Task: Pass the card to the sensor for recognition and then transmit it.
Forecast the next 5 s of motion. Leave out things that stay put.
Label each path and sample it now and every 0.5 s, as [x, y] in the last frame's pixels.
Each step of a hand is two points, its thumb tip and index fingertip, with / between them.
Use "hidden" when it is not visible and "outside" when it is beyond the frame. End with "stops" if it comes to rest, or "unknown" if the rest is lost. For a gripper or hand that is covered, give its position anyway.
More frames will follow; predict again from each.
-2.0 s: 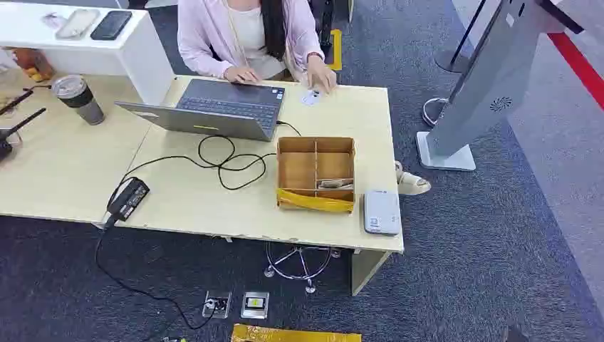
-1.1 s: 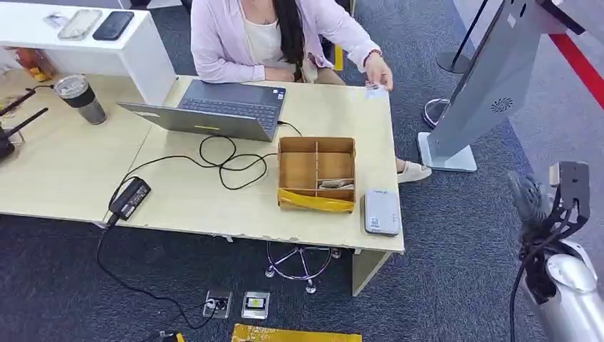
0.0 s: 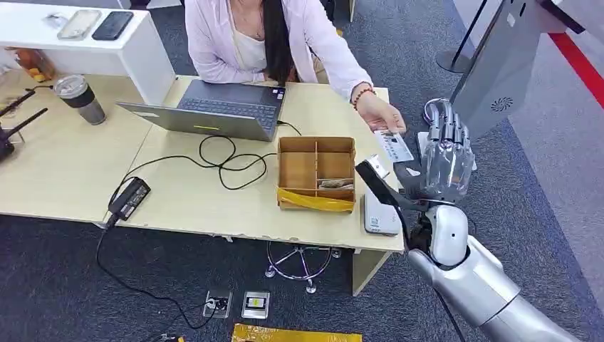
white ID card: [394, 145] [400, 146] [403, 152] [399, 168] [389, 192] [379, 201] [377, 203] [377, 202] [379, 202] [381, 201] [358, 159]
robot hand: [400, 164]/[434, 106] [401, 154]/[420, 130] [404, 156]/[411, 142] [403, 169]/[403, 160] [394, 195]/[393, 186] [385, 208]/[382, 200] [382, 212]/[378, 206] [382, 212]/[379, 206] [386, 213]/[382, 208] [388, 212]/[384, 206] [365, 163]/[361, 155]
human hand on the left: outside outside outside [281, 72]/[288, 77] [290, 65]/[295, 69] [287, 40]/[296, 26] [282, 31]/[291, 19] [280, 32]/[286, 21] [277, 33]/[284, 25] [281, 35]/[289, 30] [280, 35]/[286, 30]
human hand on the right: [391, 130]/[402, 132] [389, 139]/[405, 143] [396, 148]/[404, 146] [312, 49]/[298, 46] [301, 31]/[289, 37] [297, 36]/[288, 45] [291, 37]/[282, 48] stops

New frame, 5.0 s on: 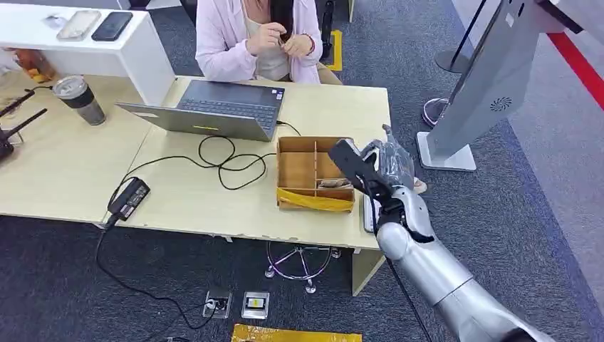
white ID card: [358, 159] [342, 148] [332, 142] [327, 139] [314, 123] [327, 111] stops
robot hand: [365, 163]/[361, 155] [352, 147]/[348, 138] [344, 137]/[340, 128] [344, 138]/[343, 126] [341, 141]/[347, 118] [333, 150]/[336, 122] [305, 164]/[306, 138] [294, 173]/[295, 146] [301, 177]/[302, 150] [311, 182]/[312, 157] [318, 185]/[319, 162]
human hand on the left: [280, 35]/[286, 30] [274, 28]/[279, 23] [268, 26]/[273, 21] [265, 29]/[270, 25] [265, 25]/[270, 22] stops
human hand on the right: [289, 41]/[281, 47] [295, 60]/[291, 71] [305, 96]/[307, 107] [317, 141]/[325, 144] [312, 117]/[320, 121] [321, 88]/[327, 91] [289, 34]/[285, 32] [276, 13]/[268, 10] [276, 15]/[269, 12] stops

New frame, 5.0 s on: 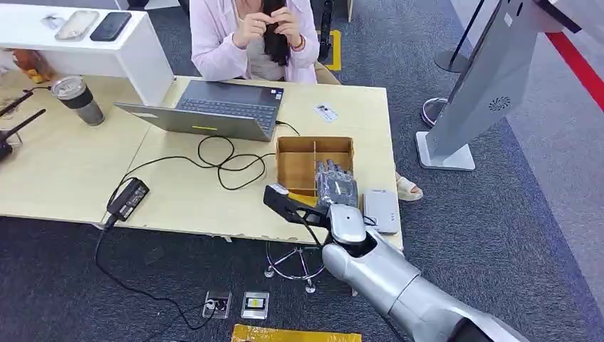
yellow patterned card: hidden hidden [333, 183] [333, 183] [333, 183] [333, 183] [332, 183] [331, 185] [331, 191] [331, 189] [336, 156]
divided cardboard box: [316, 174] [316, 174] [316, 174] [316, 174] [316, 174] [316, 174] [316, 174] [316, 177] [317, 184] [317, 190] [319, 189]
robot hand: [318, 185]/[319, 162] [320, 183]/[320, 159] [328, 180]/[330, 154] [329, 181]/[331, 157] [326, 185]/[328, 163] [330, 186]/[332, 168] [332, 188]/[334, 174] [332, 190]/[335, 180] [332, 193]/[336, 183] [332, 190]/[338, 178] [339, 160]/[343, 143]
human hand on the left: [266, 23]/[272, 19] [263, 24]/[269, 20] [260, 23]/[266, 20] [260, 21]/[266, 18] [264, 19]/[270, 15] [268, 14]/[276, 8] [267, 9]/[275, 3] [262, 6]/[269, 2] [258, 8]/[265, 4] [255, 11]/[262, 7] [258, 17]/[264, 12]
human hand on the right: [277, 19]/[272, 14] [277, 22]/[273, 15] [276, 19]/[269, 14] [277, 19]/[270, 15] [280, 19]/[273, 14] [288, 17]/[282, 10] [289, 11]/[284, 5] stops

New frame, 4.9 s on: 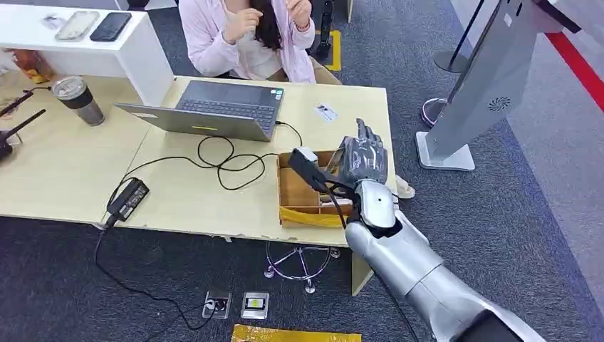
yellow patterned card: [334, 161] [342, 140] [347, 127] [349, 126] [350, 124] [339, 121] [322, 118] [314, 119] stops
robot hand: [337, 164]/[342, 147] [346, 143]/[350, 127] [352, 129]/[355, 114] [354, 128]/[356, 114] [357, 128]/[357, 114] [361, 126]/[363, 103] [388, 119]/[396, 89] [425, 112]/[436, 86] outside outside outside
human hand on the left: [257, 18]/[262, 13] [265, 12]/[271, 9] [268, 17]/[274, 14] [262, 37]/[268, 33] [256, 58]/[263, 53] [254, 64]/[261, 58] [253, 53]/[261, 48] [252, 38]/[260, 33] [252, 30]/[260, 24] [253, 22]/[260, 15] [253, 17]/[261, 10]
human hand on the right: [291, 8]/[287, 2] [289, 13]/[285, 8] [296, 31]/[294, 28] [318, 69]/[320, 66] [340, 108]/[346, 105] [339, 117]/[346, 117] [312, 88]/[313, 92] [284, 47]/[277, 52] [277, 30]/[270, 33] [270, 13]/[263, 13] [266, 3]/[259, 2]

